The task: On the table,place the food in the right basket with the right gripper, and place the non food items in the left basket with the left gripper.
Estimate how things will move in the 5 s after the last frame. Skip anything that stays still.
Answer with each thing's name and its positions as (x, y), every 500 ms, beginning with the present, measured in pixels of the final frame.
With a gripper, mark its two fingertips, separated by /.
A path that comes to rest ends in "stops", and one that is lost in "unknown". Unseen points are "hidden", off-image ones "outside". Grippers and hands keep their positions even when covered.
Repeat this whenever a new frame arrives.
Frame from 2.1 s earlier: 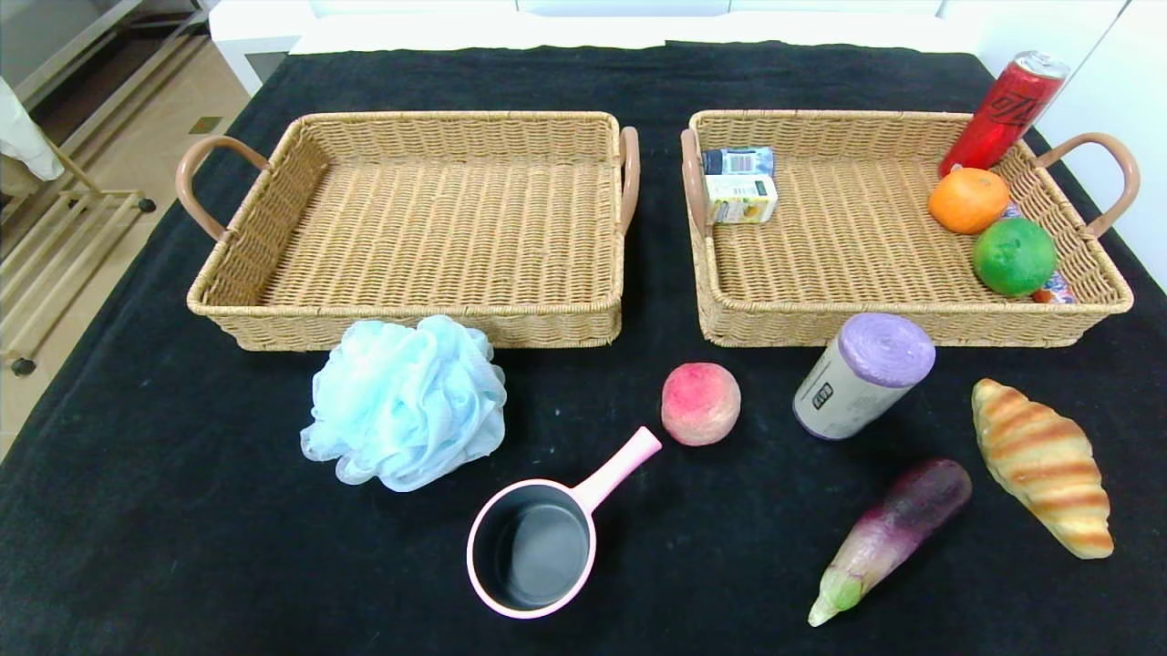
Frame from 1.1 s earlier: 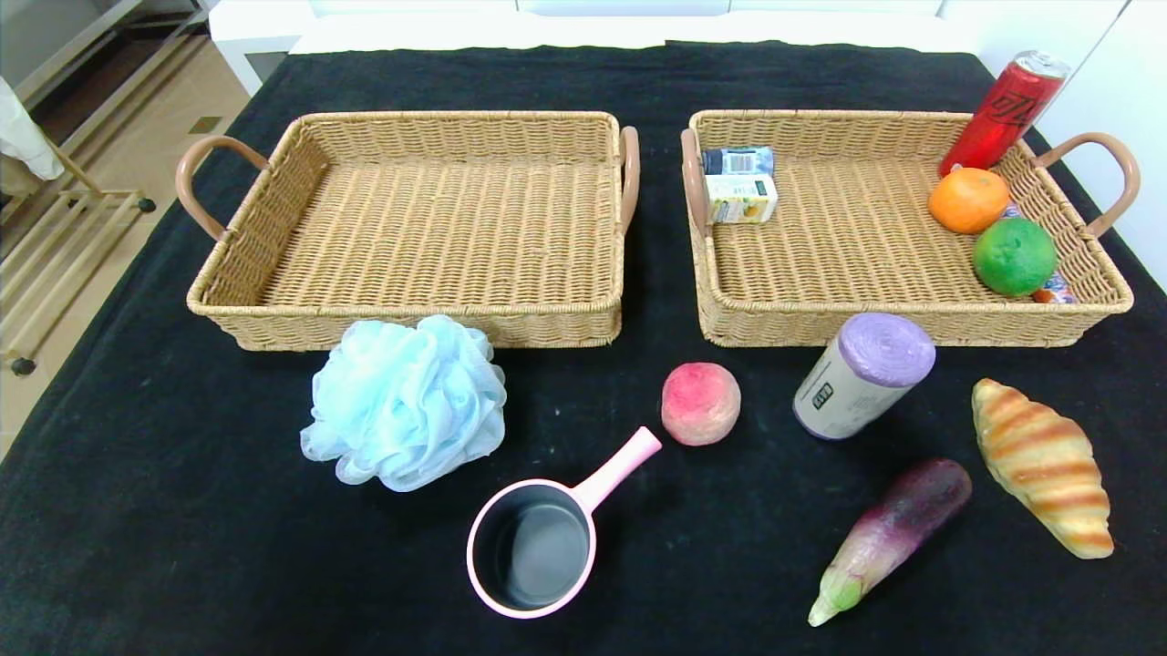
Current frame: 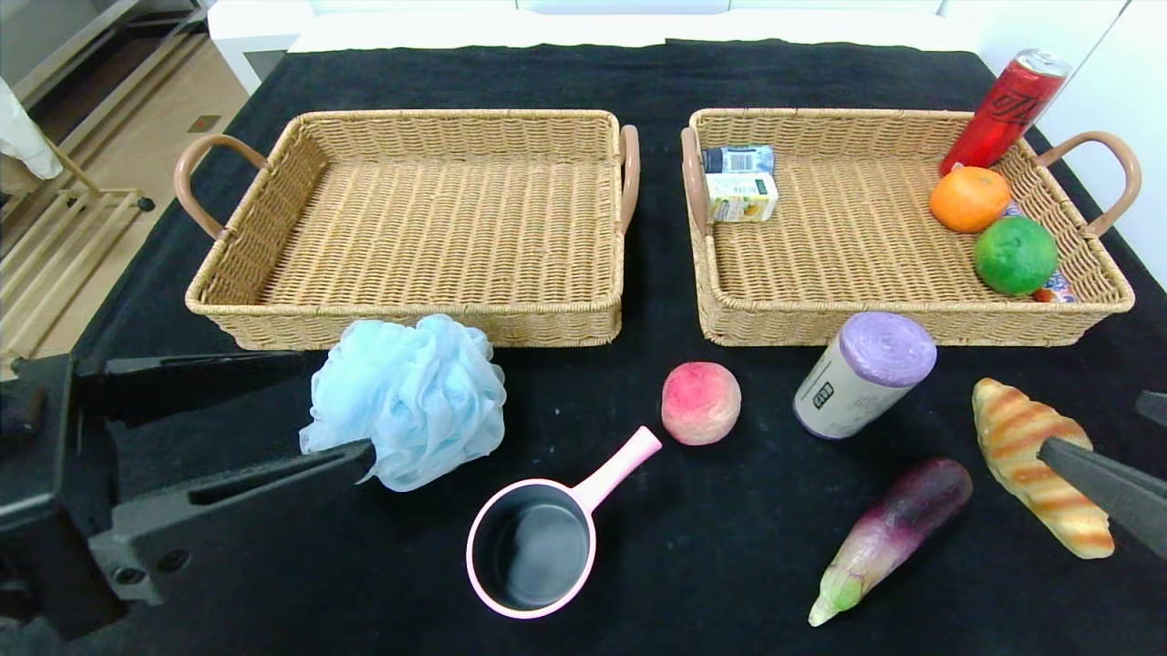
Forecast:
left gripper: (372, 448)/(310, 361) (370, 466)/(300, 374) (365, 492)/(294, 386) (351, 488)/(282, 381) (337, 485)/(270, 375) stops
right gripper: (1041, 446)/(1140, 401) (1019, 458)/(1117, 417) (1045, 461)/(1105, 470) (1024, 450)/(1070, 467) (1003, 439)/(1036, 465) (986, 439)/(1018, 469) (984, 443)/(1011, 471) (989, 448)/(1009, 472) (997, 452)/(1008, 465) (996, 452)/(1007, 465) (1012, 444)/(1022, 457)

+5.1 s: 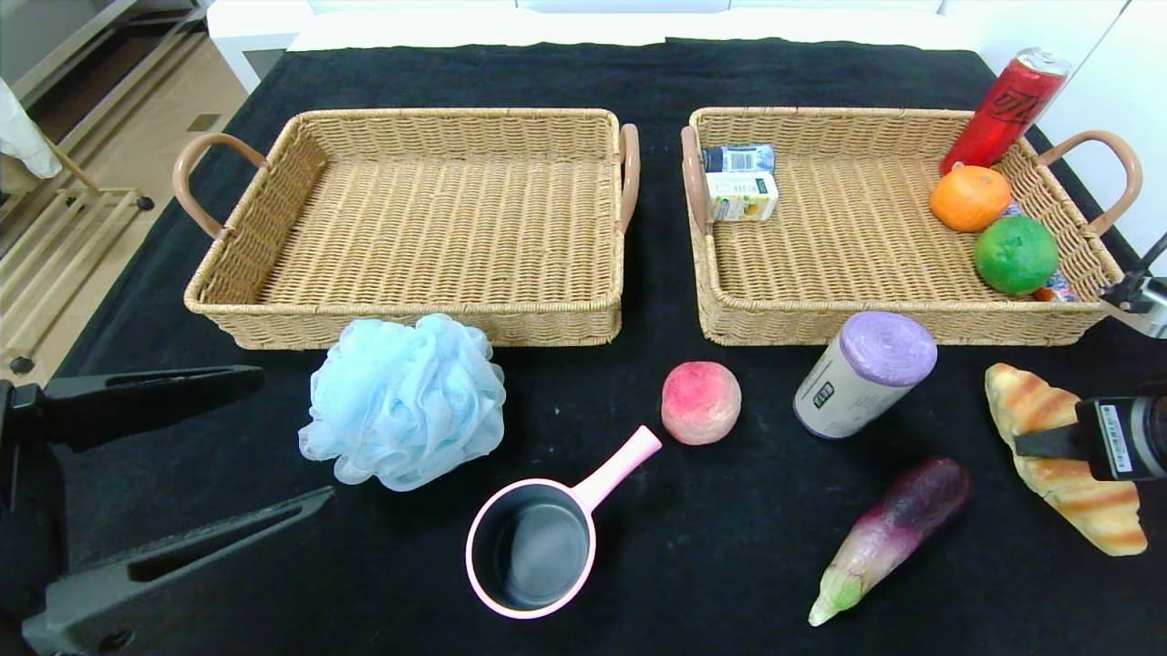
croissant: (1065, 457) (1096, 350) (1028, 206) (966, 151) (928, 148) (920, 161) (896, 184) (856, 223) (857, 243) stops
right gripper: (1014, 443)/(1025, 456) (1041, 335)/(1050, 351) (983, 195)/(992, 214) (928, 145)/(938, 164) (890, 145)/(901, 163) (874, 156)/(888, 175) (873, 158)/(895, 179) (897, 174)/(927, 192) (964, 252)/(997, 258) (978, 361)/(1019, 364) (929, 441)/(974, 460)

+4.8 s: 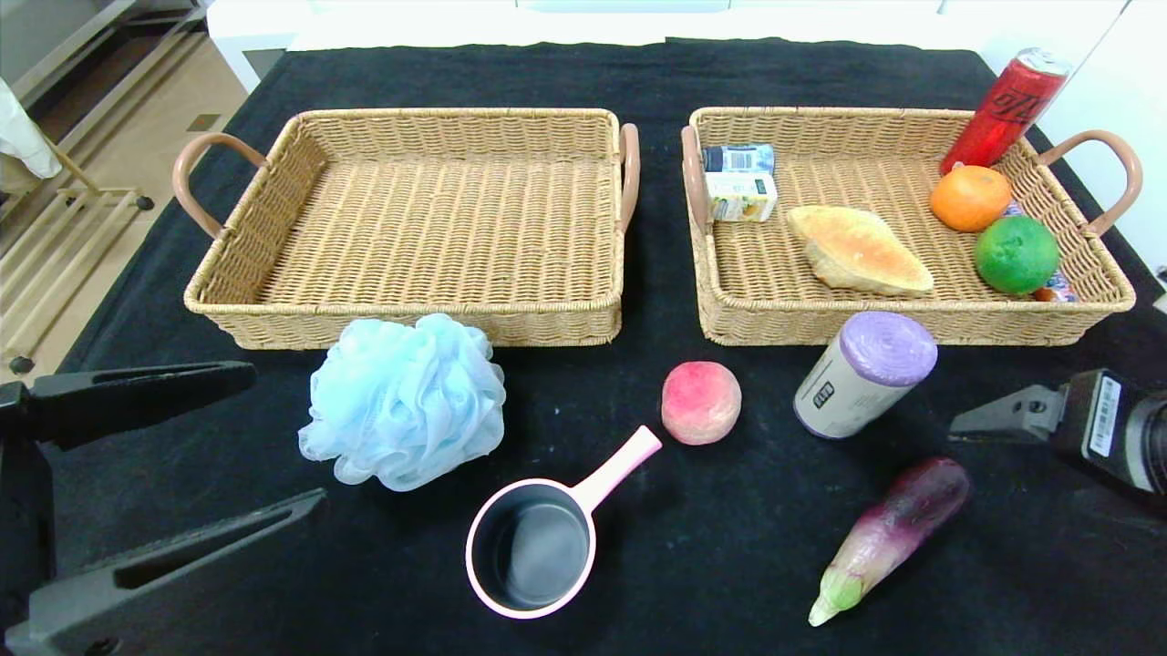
purple eggplant: (892, 534) (892, 534) (892, 534) (892, 534) (893, 536) (895, 540) (895, 541) (934, 528) (971, 470) (1000, 373) (1029, 276)
right gripper: (948, 430)/(994, 434) (903, 456)/(947, 497) (886, 463)/(935, 516) (864, 464)/(929, 525) (863, 473)/(927, 528) (871, 485)/(928, 528) (875, 490)/(928, 528) (911, 475)/(968, 514) (948, 417)/(1005, 456) (981, 325)/(1033, 361) (1015, 232)/(1061, 266)

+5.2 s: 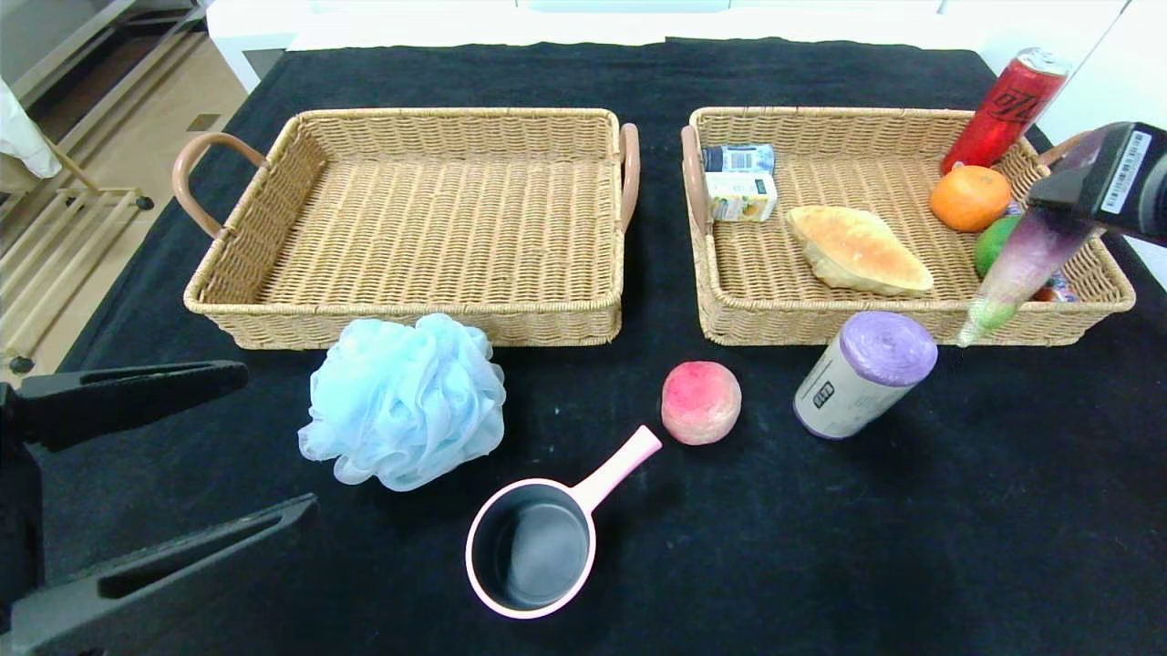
purple eggplant: (1041, 237) (1004, 198) (966, 158) (926, 201) (926, 223) stops
left gripper: (314, 499)/(248, 372) (313, 499)/(247, 372) (312, 499)/(246, 372) (314, 500)/(248, 372) (315, 501)/(250, 373) (317, 501)/(250, 374) (315, 497)/(248, 372) (324, 508)/(255, 379) (330, 507)/(261, 381) (336, 498)/(262, 380) (350, 481)/(263, 380)
right gripper: (1028, 195)/(1072, 228) (988, 166)/(1030, 199) (948, 137)/(988, 170) (926, 143)/(970, 192) (915, 163)/(967, 203) (934, 203)/(983, 229) (963, 281)/(1032, 284) (976, 400)/(1061, 368) (985, 541)/(1035, 450) (985, 618)/(1009, 482) (980, 638)/(992, 485)

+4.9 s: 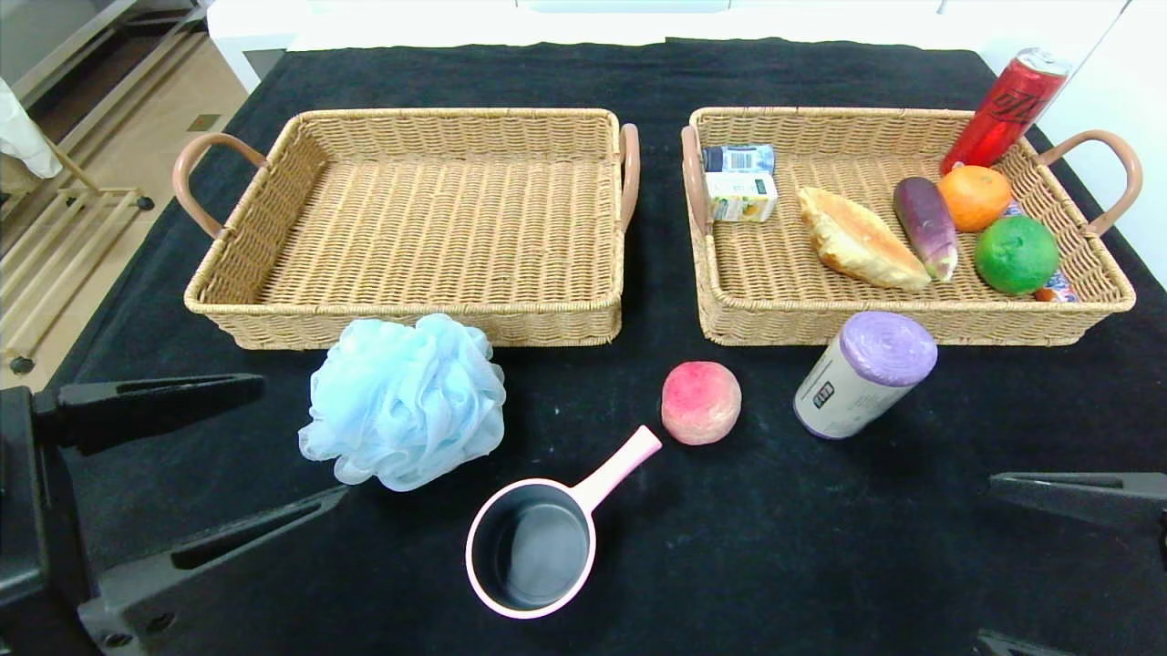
left gripper: (346, 490)/(264, 383) (359, 452)/(260, 372) (376, 368)/(253, 344) (419, 379)/(323, 364) (446, 389)/(366, 376) (465, 399)/(395, 385) (478, 398)/(417, 388) (478, 397)/(433, 392) (463, 396)/(445, 393) (461, 395)/(447, 394) (444, 389)/(430, 387)

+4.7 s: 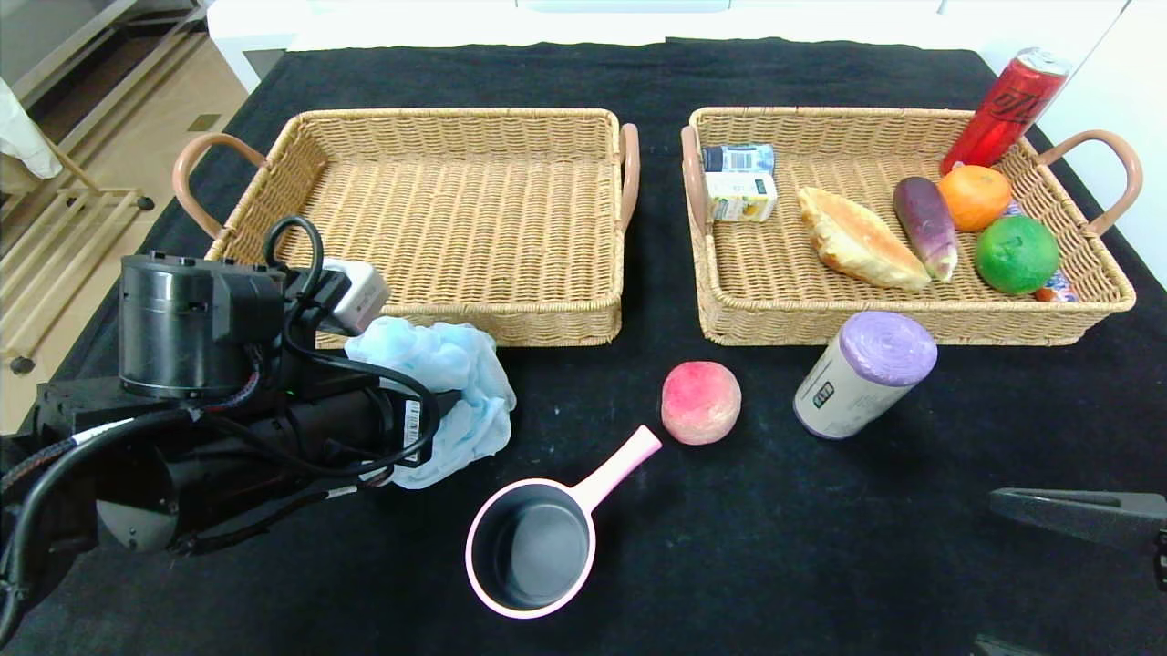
light blue bath pouf: (421, 399) (397, 390) (369, 357) (356, 268) (397, 196) (450, 173) (489, 172) (507, 181) (514, 196) (514, 203) (512, 206)
left gripper: (461, 395)/(447, 394) (435, 385)/(422, 383) (408, 351)/(396, 351) (397, 260)/(385, 263) (435, 187)/(424, 192) (485, 165)/(474, 170) (521, 166)/(509, 171) (543, 170)/(513, 182) (556, 176)/(503, 200) (550, 180)/(491, 209) (524, 210)/(461, 235)
right gripper: (975, 641)/(990, 497) (980, 643)/(995, 496) (991, 638)/(1005, 491) (1004, 621)/(1019, 480) (1017, 614)/(1032, 473) (1026, 615)/(1039, 472) (1030, 617)/(1043, 473) (1031, 619)/(1044, 475) stops

